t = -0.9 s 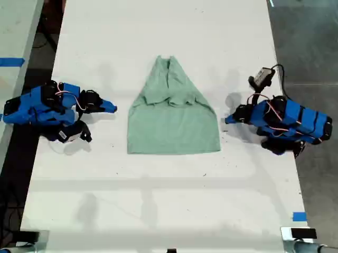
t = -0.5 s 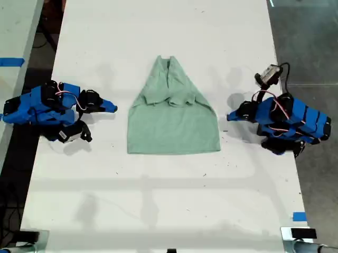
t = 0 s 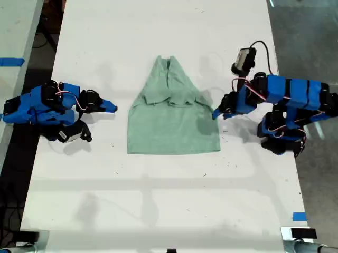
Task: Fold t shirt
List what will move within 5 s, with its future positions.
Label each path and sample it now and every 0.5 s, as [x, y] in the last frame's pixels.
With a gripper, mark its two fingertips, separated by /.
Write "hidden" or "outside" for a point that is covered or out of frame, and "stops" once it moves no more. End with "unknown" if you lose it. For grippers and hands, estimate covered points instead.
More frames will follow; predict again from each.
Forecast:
robot's right gripper: [222, 118]/[215, 116] [223, 129]/[215, 128] [223, 130]/[222, 130] [215, 124]/[214, 124] [188, 132]/[187, 132] [188, 133]/[175, 135] [210, 121]/[207, 121] [228, 130]/[227, 130] [226, 133]/[225, 133] stops

